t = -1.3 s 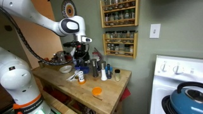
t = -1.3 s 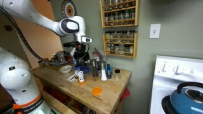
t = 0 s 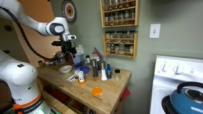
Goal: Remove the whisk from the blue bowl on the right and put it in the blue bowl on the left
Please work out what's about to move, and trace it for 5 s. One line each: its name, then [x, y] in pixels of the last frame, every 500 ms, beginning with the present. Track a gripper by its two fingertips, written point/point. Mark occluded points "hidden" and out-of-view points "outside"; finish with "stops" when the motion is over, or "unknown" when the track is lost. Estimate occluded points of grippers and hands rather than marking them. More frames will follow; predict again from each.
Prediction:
small whisk: [84, 69] [84, 69] [84, 69] [84, 69] hidden hidden [85, 67] [76, 65] [74, 65] [72, 65] [74, 65]
gripper: [74, 58]/[67, 57] [81, 61]/[74, 60] [82, 61]/[76, 60] [86, 65]/[81, 65] [87, 70]/[84, 70] [86, 71]/[85, 71] [86, 66]/[86, 66] [77, 63]/[76, 63] [73, 63]/[72, 63] [73, 64]/[72, 64] [76, 64]/[75, 65]

